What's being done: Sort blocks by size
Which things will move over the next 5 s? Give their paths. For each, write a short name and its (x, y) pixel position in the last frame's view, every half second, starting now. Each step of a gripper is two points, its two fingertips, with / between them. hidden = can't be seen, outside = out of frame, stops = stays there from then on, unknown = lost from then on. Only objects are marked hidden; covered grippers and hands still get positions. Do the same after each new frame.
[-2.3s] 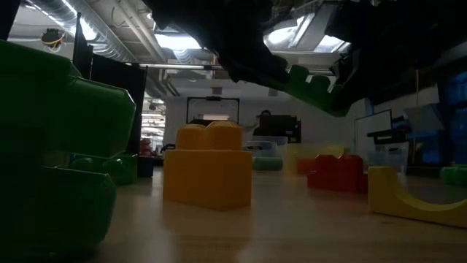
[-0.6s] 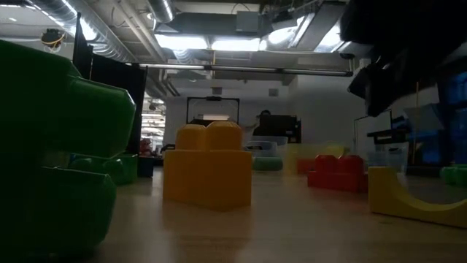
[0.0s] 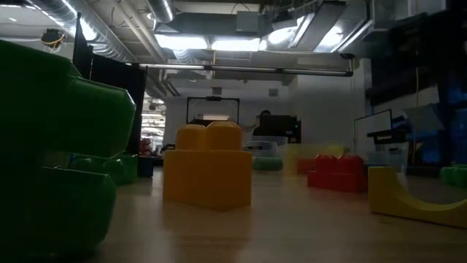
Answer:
long green studded block: hidden hidden hidden (401, 100) (265, 34) (233, 31) (233, 31) (233, 32) (220, 26) hidden hidden
yellow arch block: (426, 199) (426, 199) (420, 198) (409, 197) stops
blue cylinder block: (361, 174) (361, 174) (364, 174) (366, 174) (359, 174) (367, 174) (358, 174) (361, 174) (355, 174) stops
robot's left gripper: outside outside outside outside (155, 4)/outside (194, 32)/(191, 15) (207, 26)/(206, 7) (209, 27)/(209, 15) (206, 17)/(205, 4) outside outside
robot's right gripper: outside outside outside (465, 123)/(409, 124) (277, 60)/(267, 68) (246, 48)/(243, 58) (244, 50)/(243, 59) (244, 49)/(243, 59) (242, 45)/(241, 58) (259, 56)/(252, 73) (268, 67)/(260, 81)

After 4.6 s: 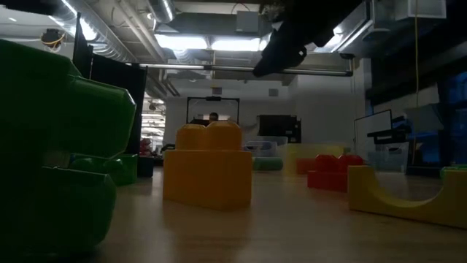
red two-stud block: (337, 175) (337, 175) (337, 175) (337, 175) (337, 175) (333, 172) (323, 155) (290, 85) hidden hidden hidden
robot's left gripper: outside outside outside outside outside outside (6, 22)/outside (108, 44)/(99, 15) (155, 61)/(150, 45) (161, 69)/(160, 56) (151, 127)/(155, 124)
robot's right gripper: (261, 58)/(254, 75) (268, 66)/(260, 81) (292, 101)/(296, 112) (322, 132)/(335, 142) (315, 140)/(329, 150) (317, 184)/(329, 186) (303, 165)/(308, 166) (282, 94)/(285, 93) (296, 119)/(299, 116) (297, 135)/(302, 132) (305, 123)/(309, 120)

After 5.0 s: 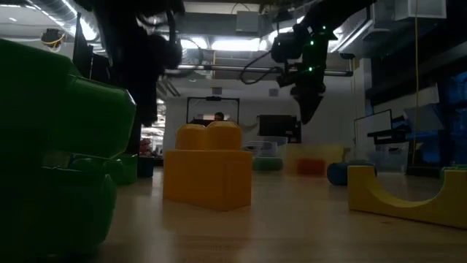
small blue block: (144, 165) hidden hidden hidden (248, 114) (255, 101) (256, 100) (259, 102) (279, 113) (319, 123) (351, 124)
robot's left gripper: (151, 127)/(155, 124) (131, 163)/(134, 164) (136, 174)/(137, 175) (206, 154)/(207, 154) (248, 122)/(250, 121) (260, 108)/(261, 106) (260, 108)/(261, 106) (261, 107)/(263, 102) (259, 110)/(266, 97) (257, 112)/(264, 101) (256, 114)/(263, 102)
robot's right gripper: (305, 123)/(309, 120) (315, 100)/(317, 98) (328, 79)/(330, 81) (321, 80)/(318, 86) (282, 82)/(285, 82) (266, 93)/(268, 93) (262, 96)/(263, 96) (262, 96)/(263, 96) (279, 109)/(279, 109) (325, 111)/(325, 110) (359, 118)/(360, 116)

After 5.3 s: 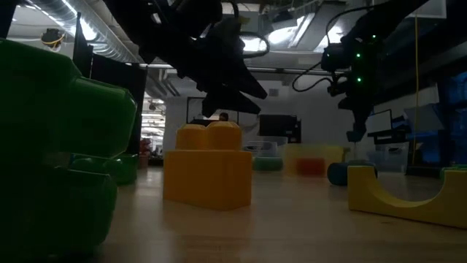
blue cylinder block: (352, 174) (352, 174) (352, 174) (352, 174) (352, 174) (348, 174) (330, 160) (297, 126) (264, 92) (260, 108) (256, 123)
small blue block: (357, 131) (376, 161) (376, 161) (376, 161) (376, 161) (376, 161) hidden hidden (376, 161) stops
robot's left gripper: (259, 110)/(264, 98) (263, 101)/(265, 87) (263, 104)/(266, 91) (261, 108)/(265, 97) (259, 111)/(263, 100) (259, 111)/(263, 100) (259, 111)/(263, 100) (259, 111)/(264, 99) (258, 108)/(263, 96) (241, 90)/(245, 76) (208, 86)/(209, 74)
robot's right gripper: (361, 127)/(363, 126) (361, 129)/(366, 124) (373, 120)/(374, 116) (359, 105)/(350, 109) (362, 128)/(344, 131) (361, 164)/(343, 161) (356, 193)/(343, 187) (320, 164)/(313, 161) (265, 102)/(264, 97) (258, 112)/(260, 109) (259, 142)/(261, 138)

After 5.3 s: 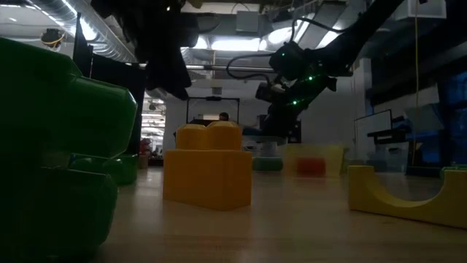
green two-stud block: (105, 169) (105, 169) (105, 169) (110, 169) (123, 169) (136, 168) (245, 114) (290, 74) (304, 102) hidden hidden
robot's left gripper: (187, 99)/(189, 88) (171, 99)/(167, 89) (138, 104)/(129, 94) (133, 124)/(120, 118) (123, 166)/(109, 167) (134, 167)/(130, 167) (251, 108)/(252, 104) (290, 67)/(292, 65) (303, 103)/(308, 101) (302, 108)/(307, 105) (303, 80)/(307, 76)
robot's right gripper: (257, 140)/(259, 136) (255, 141)/(261, 135) (252, 114)/(258, 109) (279, 61)/(272, 66) (350, 16)/(320, 44) outside/(383, 13) outside/(418, 37) outside outside outside outside

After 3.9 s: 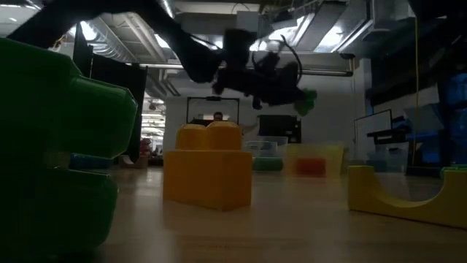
green studded block: (458, 175) (458, 175) (458, 175) (454, 168) (425, 168) (407, 172) (407, 172) (407, 172) (407, 172) (383, 160) (343, 140)
robot's left gripper: (303, 97)/(307, 94) (301, 113)/(306, 111) (302, 81)/(306, 77) (298, 74)/(302, 72) (292, 79)/(295, 76) (287, 85)/(290, 82) (253, 51)/(255, 47) (200, 51)/(200, 45) (183, 77)/(184, 72) (184, 74)/(184, 68) (184, 74)/(184, 68)
robot's right gripper: outside outside outside outside outside (427, 156)/(434, 152) (417, 151)/(423, 147) (417, 151)/(428, 143) (394, 155)/(406, 149) (403, 176)/(414, 171) (385, 181)/(392, 179)

